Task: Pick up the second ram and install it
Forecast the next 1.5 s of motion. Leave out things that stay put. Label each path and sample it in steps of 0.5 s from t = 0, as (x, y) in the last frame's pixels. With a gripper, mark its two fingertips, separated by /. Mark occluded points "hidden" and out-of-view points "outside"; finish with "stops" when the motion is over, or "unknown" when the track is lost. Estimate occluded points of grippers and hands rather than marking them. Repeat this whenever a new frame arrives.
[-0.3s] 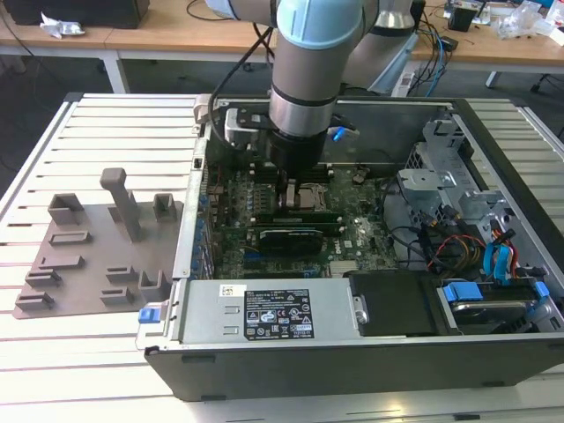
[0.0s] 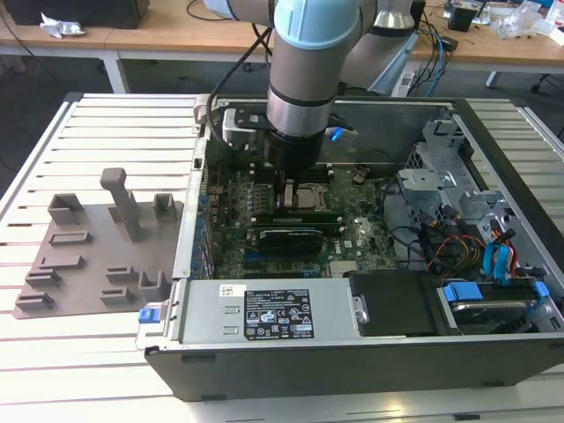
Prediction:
gripper: (278, 213)/(278, 213) (286, 209)/(286, 209) (299, 200)/(299, 200) (300, 191)/(300, 191)

